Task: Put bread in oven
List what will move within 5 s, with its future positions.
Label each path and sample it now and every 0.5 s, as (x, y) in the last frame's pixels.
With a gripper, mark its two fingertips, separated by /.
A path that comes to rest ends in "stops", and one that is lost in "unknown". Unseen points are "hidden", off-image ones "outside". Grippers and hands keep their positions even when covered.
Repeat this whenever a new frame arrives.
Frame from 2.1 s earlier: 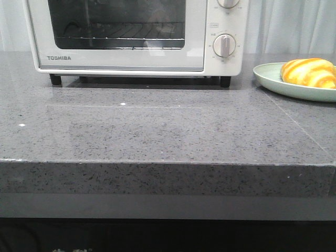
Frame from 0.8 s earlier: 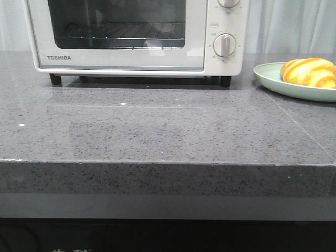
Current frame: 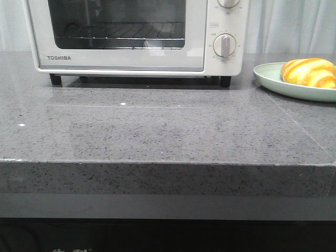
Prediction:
white oven door with glass window: (118, 34) (118, 34) (118, 34) (118, 34) (117, 38) (113, 58) (109, 78) (107, 90) stops
robot's right gripper: outside outside outside outside outside outside outside outside outside (308, 68)/outside (298, 85)/(335, 87)

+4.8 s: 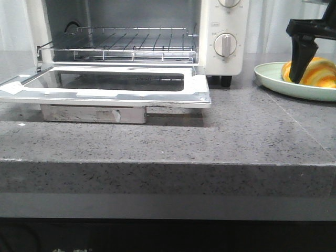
golden croissant bread: (311, 73) (312, 71) (316, 29) (278, 4) (224, 12) (177, 22) (141, 30) stops
robot's right gripper: (296, 78)/outside (306, 86)/(333, 88) (324, 33)/outside (294, 5)/(326, 9) (162, 32)/(195, 31) (124, 34)/(152, 32) (118, 38)/(155, 35) (105, 9)/(149, 7) outside outside outside

